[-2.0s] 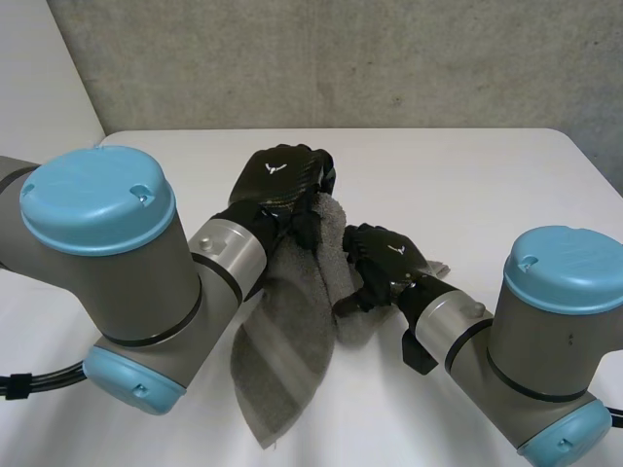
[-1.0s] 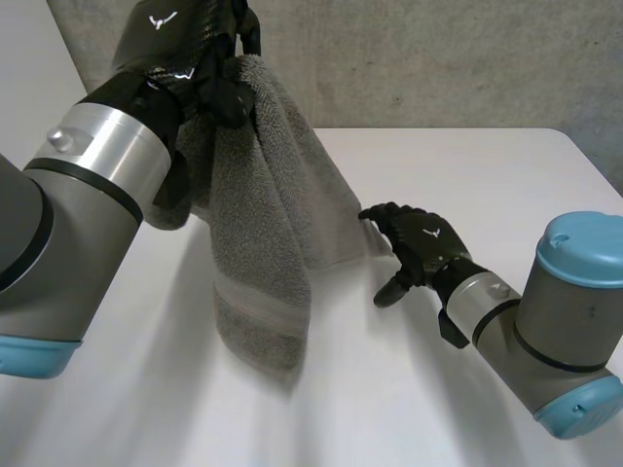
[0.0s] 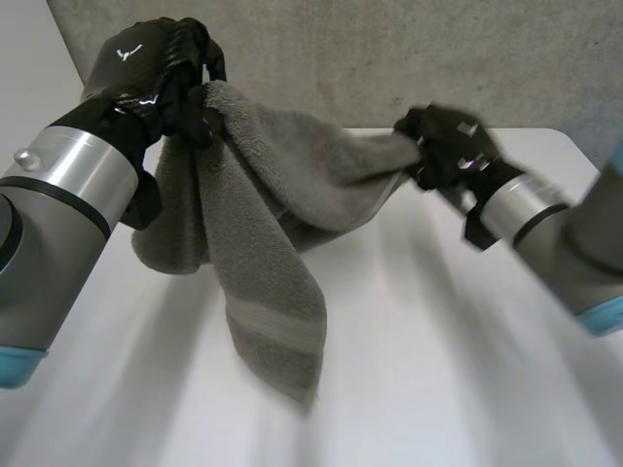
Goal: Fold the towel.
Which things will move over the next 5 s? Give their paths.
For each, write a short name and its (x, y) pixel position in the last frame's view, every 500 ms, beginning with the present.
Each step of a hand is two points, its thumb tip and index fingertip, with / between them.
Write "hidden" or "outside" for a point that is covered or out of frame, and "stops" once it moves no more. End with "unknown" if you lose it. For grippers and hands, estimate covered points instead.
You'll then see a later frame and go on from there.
grey towel: (266, 214) (295, 249) (312, 253) (317, 263) (321, 267) (298, 162) (284, 143) (316, 140) (336, 256) (337, 260) (341, 260)
left robot hand: (204, 143)/(219, 86) (228, 194)/(241, 152) (252, 215)/(265, 158) (247, 287)/(263, 198) (238, 299)/(254, 250) (153, 123)/(166, 68) (161, 95)/(177, 47) outside (199, 304)/(227, 260) (200, 301)/(229, 257) (196, 298)/(225, 254)
right robot hand: (421, 181)/(400, 134) (436, 221)/(404, 177) (447, 243)/(415, 201) (455, 254)/(425, 215) (451, 258)/(421, 219) (531, 118)/(498, 61) (535, 169)/(485, 125) outside (472, 317)/(436, 275) (489, 333)/(454, 282) (517, 339)/(481, 285)

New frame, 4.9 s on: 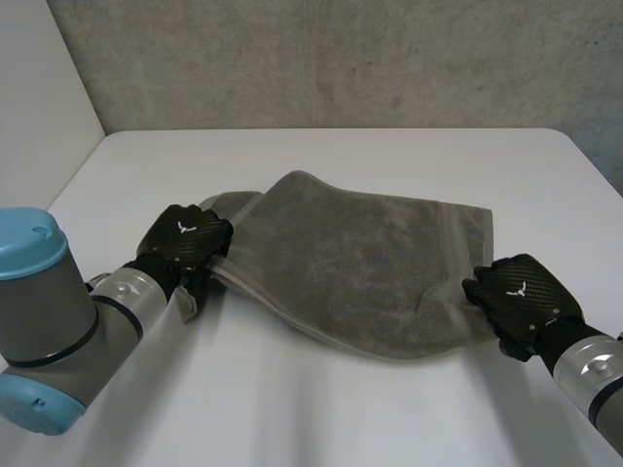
grey towel: (341, 263) (341, 250) (350, 246) (348, 219) (346, 210) (346, 264) (349, 261) (347, 268) (340, 275) stops
left robot hand: (196, 297)/(225, 252) (198, 305)/(227, 261) (183, 304)/(207, 261) (126, 238)/(148, 182) (93, 185)/(113, 125) (142, 193)/(160, 155) (123, 222)/(143, 177) (130, 250)/(150, 207) (166, 243)/(180, 211) (175, 246)/(188, 192) (183, 284)/(202, 208)
right robot hand: (508, 350)/(470, 296) (553, 292)/(523, 244) (592, 287)/(564, 245) outside outside (567, 203)/(534, 174) (591, 217)/(554, 180) (589, 240)/(550, 203) (541, 252)/(513, 220) (530, 248)/(502, 193) (529, 307)/(495, 252)

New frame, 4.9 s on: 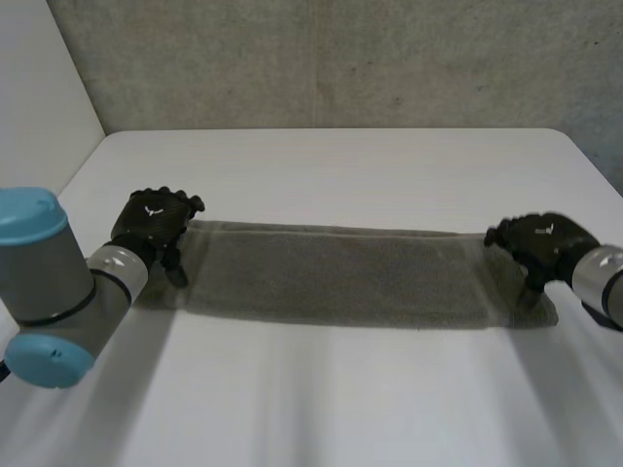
grey towel: (339, 275) (339, 275) (339, 275) (339, 274) (390, 276) (394, 280) (361, 282) stops
left robot hand: (182, 284)/(201, 208) (186, 285)/(206, 207) (186, 286)/(206, 207) (186, 286)/(206, 207) (185, 284)/(205, 205) (191, 263)/(208, 179) (216, 242)/(231, 153) (255, 265)/(274, 180) (269, 297)/(290, 218) (254, 286)/(276, 199) (256, 290)/(275, 202)
right robot hand: (524, 305)/(488, 242) (549, 319)/(523, 290) (543, 316)/(519, 280) (548, 314)/(520, 278) outside outside (343, 262)/(299, 206) (404, 306)/(357, 249) (458, 322)/(425, 281) (443, 288)/(405, 222) (465, 330)/(447, 289)

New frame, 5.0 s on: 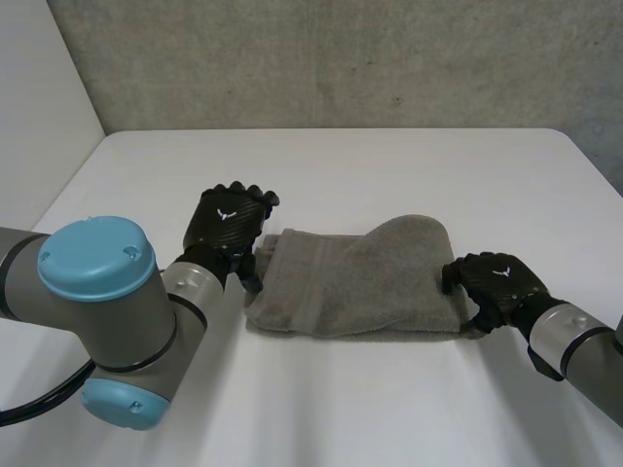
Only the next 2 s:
grey towel: (357, 282) (357, 282) (338, 287) (320, 291) (305, 295)
left robot hand: (256, 290)/(275, 202) (255, 292)/(274, 204) (240, 273)/(254, 184) (225, 254)/(233, 163) (213, 239)/(216, 147)
right robot hand: (465, 330)/(447, 289) (467, 326)/(447, 304) (398, 346)/(370, 325) (328, 367)/(293, 346) (273, 383)/(232, 363)

